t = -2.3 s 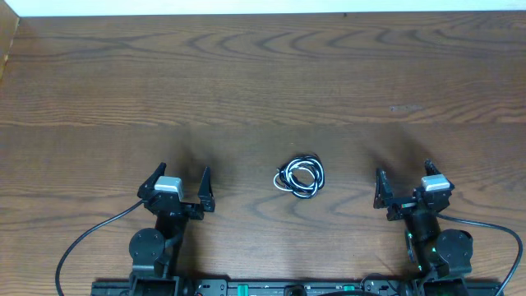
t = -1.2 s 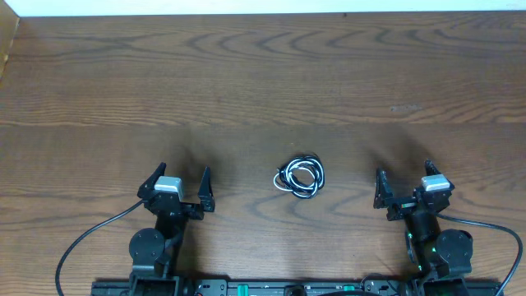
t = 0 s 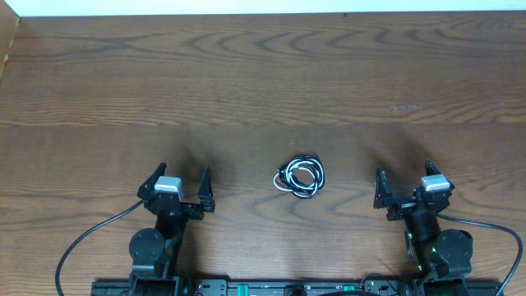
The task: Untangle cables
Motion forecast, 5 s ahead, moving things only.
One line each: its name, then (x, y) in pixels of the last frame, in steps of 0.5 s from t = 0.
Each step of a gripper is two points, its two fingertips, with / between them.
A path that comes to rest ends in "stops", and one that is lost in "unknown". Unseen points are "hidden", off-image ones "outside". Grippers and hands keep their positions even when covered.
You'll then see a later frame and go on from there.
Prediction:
black cable: (302, 174) (302, 174) (302, 174) (302, 174) (302, 174) (302, 174) (302, 174) (302, 174) (309, 171) (318, 168) (328, 165)
white cable: (300, 178) (300, 178) (300, 178) (300, 178) (300, 178) (300, 178) (300, 178) (300, 178) (305, 173) (314, 171) (324, 168)
robot's left gripper: (167, 164)/(208, 169) (167, 164)/(208, 169) (167, 165)/(207, 169) (170, 177)/(208, 178) (177, 165)/(214, 162) (216, 149)/(254, 158) (248, 142)/(283, 159) (275, 151)/(302, 164) (291, 165)/(296, 167) (298, 149)/(299, 149) (318, 153)/(319, 153)
robot's right gripper: (378, 169)/(423, 162) (384, 167)/(429, 163) (386, 166)/(431, 163) (384, 171)/(428, 171) (377, 170)/(419, 169) (366, 173)/(406, 168) (355, 174)/(392, 167) (355, 174)/(391, 167) (354, 174)/(391, 167) (346, 172)/(381, 162) (348, 165)/(364, 163)

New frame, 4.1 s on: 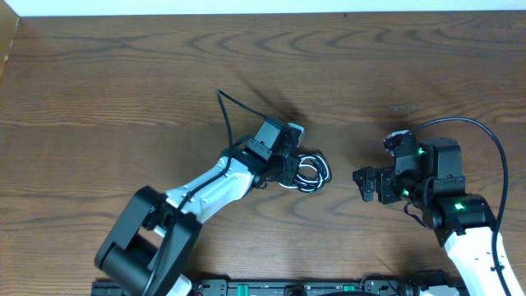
black cable: (310, 170) (320, 167) (330, 165) (336, 166) (336, 173) (335, 179) (327, 183) (316, 185) (305, 187) (296, 177) (311, 182)
white cable: (307, 173) (316, 170) (326, 168) (332, 168) (332, 173) (332, 178) (323, 181) (312, 184) (302, 187) (293, 180) (309, 187)
robot's left gripper: (294, 164)/(295, 164) (298, 151)/(300, 151) (319, 154)/(320, 155) (318, 165)/(319, 165) (305, 163)/(306, 163) (328, 170)/(329, 171) (330, 175)/(331, 176) (304, 160)/(305, 160) (291, 173)/(292, 173) (285, 156)/(286, 156) (307, 167)/(308, 168)
robot's right gripper: (354, 174)/(391, 167) (344, 170)/(376, 160) (347, 166)/(362, 164) (366, 180)/(366, 180) (374, 171)/(388, 175) (341, 174)/(350, 173) (370, 193)/(370, 193) (375, 176)/(396, 185) (336, 173)/(360, 171) (344, 170)/(377, 171) (336, 165)/(364, 160)

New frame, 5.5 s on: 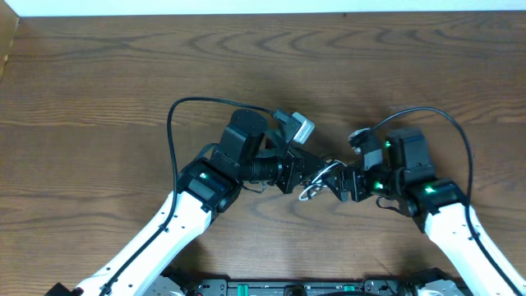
black cable: (321, 174) (319, 174) (318, 174) (311, 169) (301, 159) (311, 163) (315, 168) (316, 167) (310, 167) (303, 166) (297, 166)
white cable: (319, 178) (317, 177) (315, 176) (310, 172) (302, 164) (311, 169) (310, 177) (318, 173) (316, 173) (310, 175) (306, 176)
robot's left gripper: (324, 163)/(325, 164) (296, 173)/(298, 174) (323, 174)/(324, 175) (307, 179)/(308, 180) (269, 165)/(271, 166) (324, 188)/(324, 189) (324, 188)/(325, 189) (320, 185)/(321, 186) (236, 167)/(237, 168) (255, 161)/(277, 167) (250, 158)/(277, 165)
robot's right gripper: (324, 177)/(345, 170) (358, 176)/(358, 176) (320, 176)/(340, 168) (349, 181)/(349, 181) (372, 177)/(381, 179) (323, 169)/(346, 164) (315, 175)/(334, 166) (327, 175)/(327, 175) (398, 195)/(398, 195) (358, 177)/(370, 180) (355, 178)/(369, 181)

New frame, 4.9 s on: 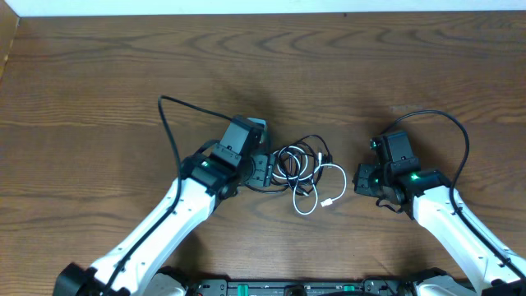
black cable: (297, 166) (299, 166) (305, 168) (311, 167) (308, 162) (303, 163) (314, 173) (341, 177) (359, 172) (339, 168) (320, 163)
white cable: (306, 176) (308, 176) (311, 179) (313, 177) (309, 168) (304, 170) (317, 178) (343, 185) (355, 182) (333, 173) (311, 164)
robot's left gripper: (245, 158)/(272, 164) (264, 166)/(284, 171) (284, 174)/(286, 175) (304, 168)/(305, 169) (312, 166)/(313, 167) (299, 167)/(300, 168) (308, 177)/(309, 177) (287, 176)/(289, 176) (265, 166)/(273, 168) (281, 166)/(292, 170) (280, 168)/(295, 173)
robot's right gripper: (355, 178)/(369, 181) (355, 178)/(369, 181) (354, 180)/(368, 183) (325, 166)/(340, 165) (318, 165)/(331, 163) (316, 179)/(333, 174) (314, 171)/(328, 165) (380, 196)/(380, 196) (343, 159)/(343, 159) (310, 168)/(310, 168) (334, 189)/(334, 189)

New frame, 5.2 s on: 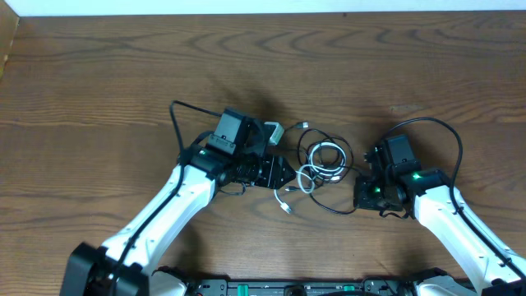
black cable: (325, 168) (330, 168) (330, 170) (327, 176) (294, 183) (285, 195) (312, 209) (315, 201) (295, 202) stops
white cable: (318, 169) (324, 169) (321, 168) (311, 165) (285, 173) (289, 177) (309, 185) (325, 175) (311, 167) (308, 169) (306, 172)
robot's left gripper: (279, 171)/(295, 175) (304, 178)/(324, 188) (309, 181)/(311, 181) (275, 153)/(276, 154) (292, 144)/(293, 145) (313, 155)/(314, 156) (330, 166)/(330, 168) (289, 170)/(307, 179) (291, 167)/(310, 173) (294, 159)/(313, 165) (298, 159)/(310, 162)
robot's right gripper: (358, 197)/(358, 197) (367, 195)/(367, 195) (366, 195)/(366, 195) (410, 203)/(410, 203) (352, 164)/(376, 172) (314, 172)/(335, 161) (312, 172)/(315, 170) (349, 173)/(349, 173) (319, 164)/(319, 164) (313, 168)/(313, 168) (310, 170)/(310, 170)

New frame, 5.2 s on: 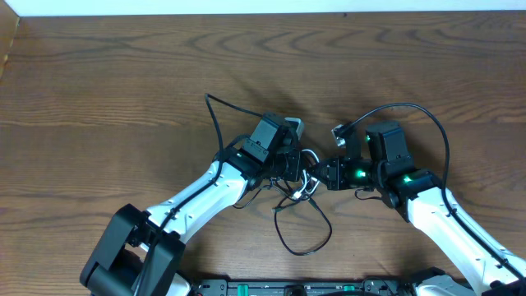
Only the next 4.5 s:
black cable: (293, 202) (292, 193) (349, 188) (334, 176) (314, 182) (312, 186) (311, 187) (299, 181) (261, 166) (261, 164)
white cable: (305, 173) (314, 175) (291, 154) (291, 144) (304, 149) (305, 157) (306, 160) (297, 157) (267, 145) (256, 139)
robot's left gripper: (300, 161)/(307, 163) (268, 163)/(269, 163) (205, 131)/(207, 131) (216, 139)/(244, 137) (265, 153)/(291, 158) (292, 150)/(317, 161) (296, 153)/(297, 154) (252, 138)/(254, 139) (202, 120)/(204, 120) (261, 121)/(262, 122)
robot's right gripper: (310, 170)/(310, 170) (365, 188)/(365, 188) (412, 188)/(412, 188) (350, 153)/(350, 153) (320, 165)/(320, 165) (316, 169)/(316, 169) (319, 171)/(319, 171) (375, 181)/(376, 181) (396, 175)/(404, 179) (325, 162)/(338, 159)

